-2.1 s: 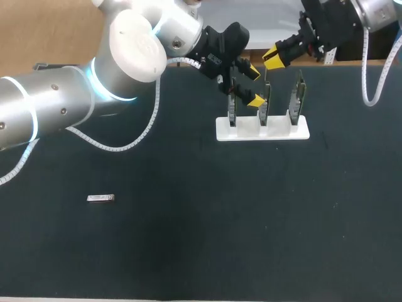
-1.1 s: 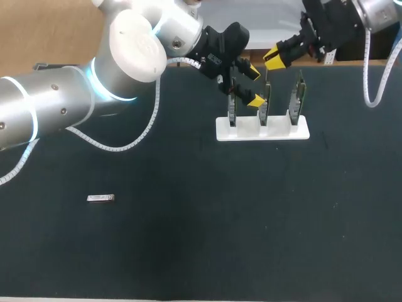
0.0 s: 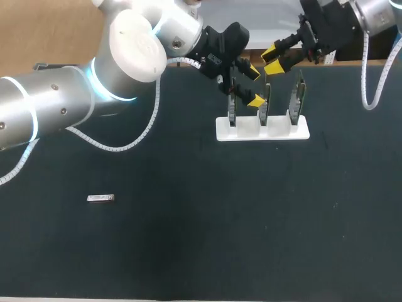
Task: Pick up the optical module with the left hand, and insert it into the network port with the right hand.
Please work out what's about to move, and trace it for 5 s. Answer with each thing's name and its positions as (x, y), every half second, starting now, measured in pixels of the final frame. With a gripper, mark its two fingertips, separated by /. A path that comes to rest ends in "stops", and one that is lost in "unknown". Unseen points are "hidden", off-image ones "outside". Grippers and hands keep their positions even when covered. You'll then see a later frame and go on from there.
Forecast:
small silver optical module: (266, 75) (267, 75) (268, 75) (268, 75) (268, 75) (268, 79) (267, 83) (267, 86) stops
robot's right gripper: (266, 70)/(264, 61) (269, 65)/(266, 53) (269, 54)/(269, 53) (266, 58)/(266, 57) (265, 60)/(265, 60) (265, 67)/(265, 67) (264, 72)/(264, 72) (264, 75)/(264, 74) (264, 76)/(264, 76) (267, 64)/(267, 64) (294, 59)/(294, 59)

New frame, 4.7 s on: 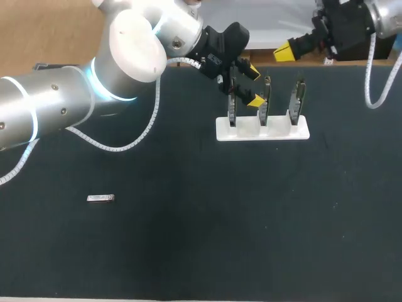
robot's left gripper: (257, 78)/(260, 103) (257, 78)/(260, 103) (257, 78)/(260, 103) (257, 78)/(260, 103) (257, 78)/(260, 103) (257, 78)/(260, 103) (255, 74)/(259, 98) (247, 54)/(250, 81) (202, 57)/(203, 88) (162, 86)/(162, 120) (129, 118)/(129, 151)
robot's right gripper: (275, 58)/(275, 58) (302, 62)/(302, 62) (315, 68)/(315, 68) (316, 69)/(316, 69) (315, 70)/(315, 70) (318, 75)/(313, 65) (320, 80)/(311, 60) stops

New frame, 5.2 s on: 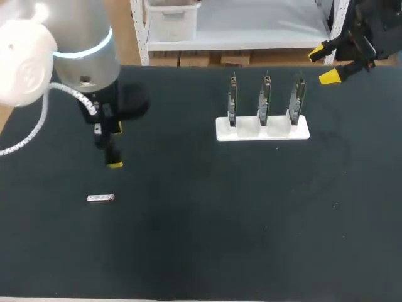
small silver optical module: (100, 198) (100, 198) (100, 198) (100, 198) (100, 198) (101, 197) (106, 188) (121, 155) (149, 100) (188, 77) (227, 54)
robot's left gripper: (118, 132)/(118, 163) (107, 154)/(105, 187) (98, 169)/(97, 202) (97, 176)/(95, 209) (90, 181)/(90, 213) (93, 185)/(91, 209) (94, 194)/(93, 198) (109, 162)/(109, 166) (138, 97)/(139, 102) (181, 55)/(182, 59) (226, 39)/(227, 43)

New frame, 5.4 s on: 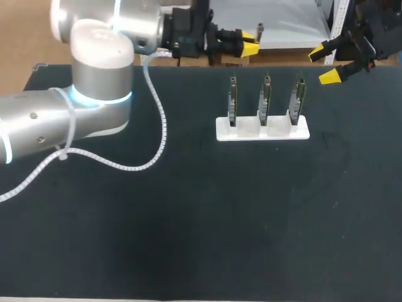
small silver optical module: (259, 36) (278, 39) (290, 42) (298, 43) (305, 45) (308, 49) (310, 53) (311, 55) (310, 56) (310, 57) (309, 59)
robot's left gripper: (256, 45)/(257, 48) (277, 48)/(278, 52) (291, 51)/(292, 54) (299, 52)/(300, 56) (304, 55)/(304, 58) (307, 57)/(308, 60) (307, 64)/(308, 67) (309, 65)/(310, 68) (307, 66)/(309, 69) (308, 67)/(309, 69) (306, 69)/(307, 72)

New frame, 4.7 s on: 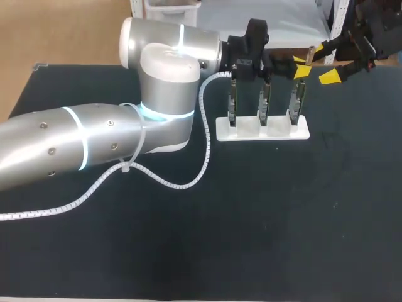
robot's left gripper: (307, 68)/(308, 70) (306, 69)/(307, 72) (306, 69)/(307, 72) (306, 69)/(307, 72) (306, 69)/(307, 72) (306, 69)/(307, 72) (306, 69)/(307, 72) (305, 68)/(308, 73) (302, 62)/(310, 82) (293, 63)/(302, 87) (288, 68)/(297, 93)
robot's right gripper: (320, 81)/(311, 60) (320, 81)/(311, 60) (322, 71)/(314, 50) (320, 66)/(311, 44) (316, 66)/(306, 44) (314, 65)/(304, 43) (309, 58)/(306, 50) (308, 56)/(306, 53) (307, 57)/(306, 54) (310, 55)/(308, 52) (310, 55)/(309, 51)

